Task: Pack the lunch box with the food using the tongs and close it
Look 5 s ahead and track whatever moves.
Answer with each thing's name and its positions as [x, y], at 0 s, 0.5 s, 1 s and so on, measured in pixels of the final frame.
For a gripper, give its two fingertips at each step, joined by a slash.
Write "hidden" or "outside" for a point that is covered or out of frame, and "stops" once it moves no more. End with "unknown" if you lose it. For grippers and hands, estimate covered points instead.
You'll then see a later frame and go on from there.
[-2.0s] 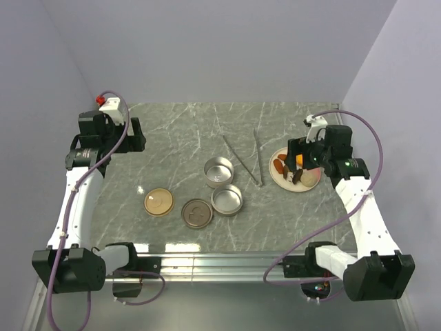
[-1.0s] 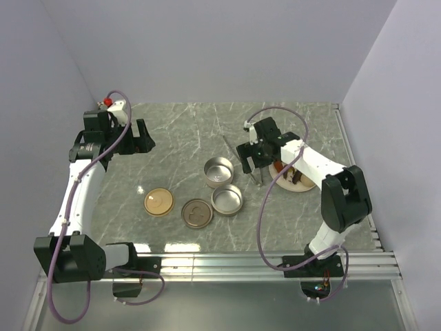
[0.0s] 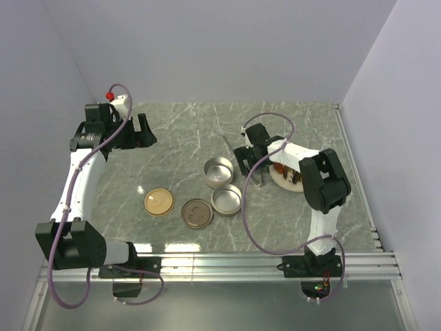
metal tongs: [247, 157] [245, 157] [247, 157] [246, 149] [258, 144] [296, 149] [322, 168] [326, 180] stops
robot's left gripper: [134, 142]/[156, 139] [136, 140]/[157, 138] [136, 140]/[157, 138] [139, 139]/[160, 136] [141, 135]/[161, 134] [144, 134]/[163, 133] stops
robot's right gripper: [244, 173]/[262, 167] [239, 165]/[257, 159] [243, 166]/[257, 161] [244, 156]/[257, 151] [256, 150]/[269, 144] [294, 162]/[309, 156] [323, 176]/[340, 172] [326, 191]/[343, 188] [325, 192]/[340, 190] [323, 190]/[337, 188] [325, 189]/[335, 188]

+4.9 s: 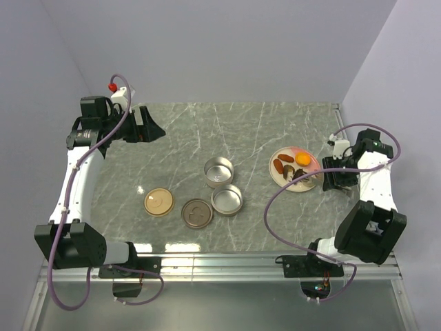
metal tongs: [327, 182] [330, 175] [315, 166] [289, 165] [274, 164] [260, 179] [257, 191] [256, 194] [254, 195] [253, 196] [261, 182]
cream steamed bun: [309, 179] [311, 169] [291, 158] [261, 159] [244, 160] [228, 179] [229, 193] [229, 198] [228, 201] stops
robot's right gripper: [324, 189]/[335, 188] [328, 182]/[338, 181] [316, 174]/[326, 170] [287, 172]/[294, 166] [273, 172]/[279, 165] [259, 188]/[263, 180] [259, 199]/[263, 192] [257, 200]/[261, 192] [257, 204]/[262, 195] [256, 204]/[262, 194] [262, 191]/[268, 181]

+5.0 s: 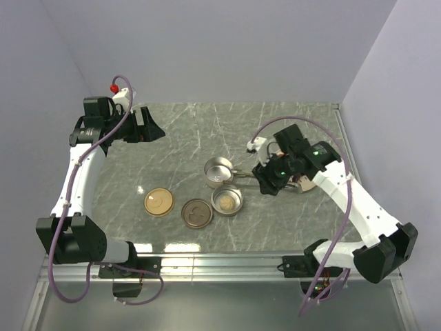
metal tongs: [261, 181] [300, 174] [339, 167] [336, 167] [334, 168] [331, 169] [329, 168] [329, 165] [305, 163] [275, 174] [257, 186]
round orange food piece: hidden hidden [302, 159] [303, 159] [303, 159] [303, 159] [302, 159] [299, 154] [269, 153] [238, 168] [226, 182]
robot's left gripper: [146, 134]/[164, 133] [147, 135]/[165, 134] [148, 136]/[166, 134] [148, 136]/[166, 134] [148, 136]/[166, 134] [149, 137]/[166, 135] [149, 137]/[166, 135] [149, 137]/[166, 135] [148, 137]/[166, 135] [141, 135]/[158, 132] [138, 136]/[155, 131]
robot's right gripper: [262, 191]/[268, 181] [316, 171]/[326, 169] [332, 170]/[340, 173] [329, 170]/[335, 173] [328, 171]/[334, 175] [326, 172]/[331, 176] [322, 171]/[327, 175] [323, 169]/[326, 171] [304, 163]/[307, 161] [272, 180]/[274, 176] [260, 189]/[261, 184]

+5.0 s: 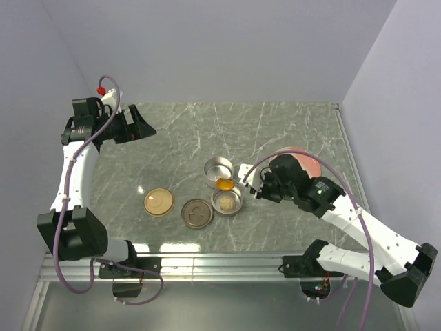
metal tongs: [256, 187] [260, 186] [260, 197] [260, 195] [258, 198] [258, 200] [257, 202] [260, 194] [268, 169] [293, 162] [319, 179]
round orange food piece: [225, 183] [228, 179] [229, 190] [228, 184] [228, 189] [228, 191] [227, 195] [225, 197] stops
robot's right gripper: [260, 190]/[261, 185] [263, 188]/[264, 184] [263, 199]/[263, 195] [262, 194]/[262, 190] [261, 199]/[261, 195] [260, 199]/[260, 195] [260, 205]/[260, 196] [258, 207]/[258, 198] [261, 181]/[263, 173] [296, 163]/[303, 158] [316, 188]/[324, 189]

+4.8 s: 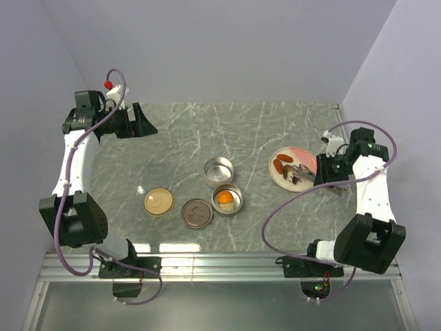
metal tongs: [319, 179] [319, 180] [320, 180] [323, 178] [313, 171] [278, 162] [257, 161] [247, 166] [246, 166] [261, 157] [276, 148]
dark brown sea cucumber: [298, 176] [298, 176] [298, 176] [301, 173] [289, 166] [249, 159] [226, 160] [218, 168] [212, 173] stops
robot's right gripper: [315, 186]/[322, 185] [315, 186]/[325, 189] [312, 185]/[322, 188] [317, 183]/[323, 185] [320, 172]/[326, 173] [278, 161]/[282, 159] [247, 167]/[251, 165] [241, 172]/[245, 170] [239, 177]/[243, 175] [237, 174]/[244, 171] [258, 153]/[265, 150]

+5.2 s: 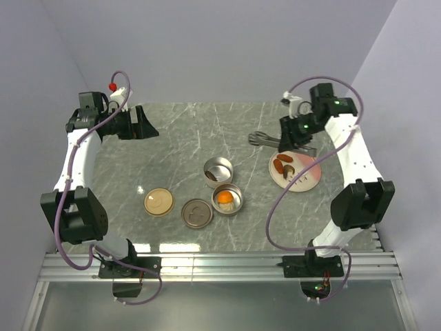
metal tongs: [282, 145] [301, 150] [313, 153] [310, 154] [309, 154] [309, 153] [287, 150] [256, 155] [245, 162] [244, 161] [276, 150]
reddish-brown chicken wing: [285, 158] [285, 158] [285, 158] [285, 158] [286, 157] [285, 156] [259, 152] [225, 157] [217, 165] [220, 173] [220, 173]
robot's right gripper: [278, 151]/[285, 148] [313, 158]/[319, 154] [312, 162]/[319, 157] [310, 161]/[316, 155] [309, 162]/[313, 157] [310, 161]/[315, 158] [294, 154]/[298, 151] [255, 162]/[259, 158] [245, 168]/[249, 164] [244, 168]/[251, 161] [289, 165]/[298, 162]

